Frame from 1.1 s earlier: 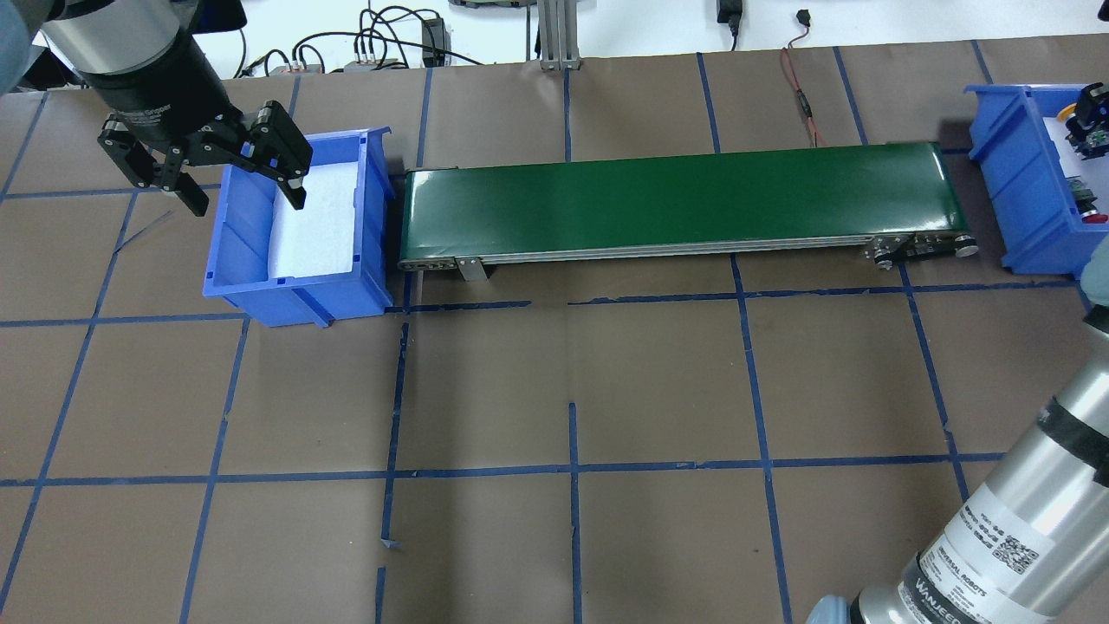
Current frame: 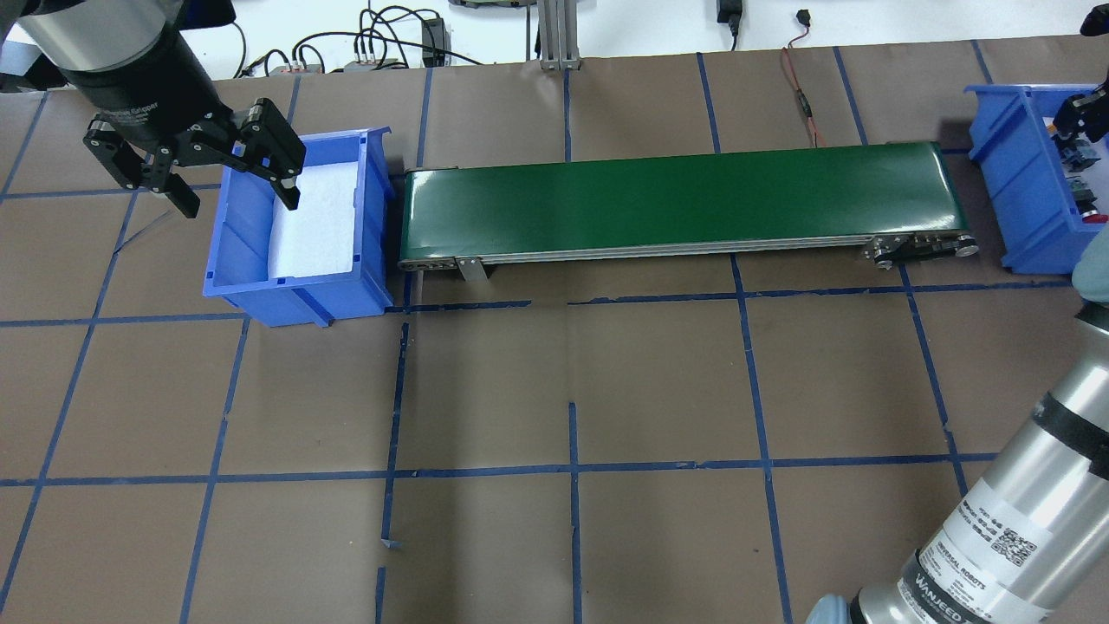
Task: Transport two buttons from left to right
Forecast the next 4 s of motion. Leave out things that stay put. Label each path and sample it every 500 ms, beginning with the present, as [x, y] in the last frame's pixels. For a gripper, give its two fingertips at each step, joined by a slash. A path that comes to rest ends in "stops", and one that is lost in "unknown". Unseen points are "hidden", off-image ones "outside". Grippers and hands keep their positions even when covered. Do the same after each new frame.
robot's right gripper: [1063, 143]/[1096, 136] [1072, 132]/[1107, 124] [1091, 95]/outside [940, 54]/[999, 33] [759, 74]/[830, 45] [734, 103]/[807, 72] [749, 150]/[833, 123] [770, 193]/[862, 173] [776, 196]/[874, 180]

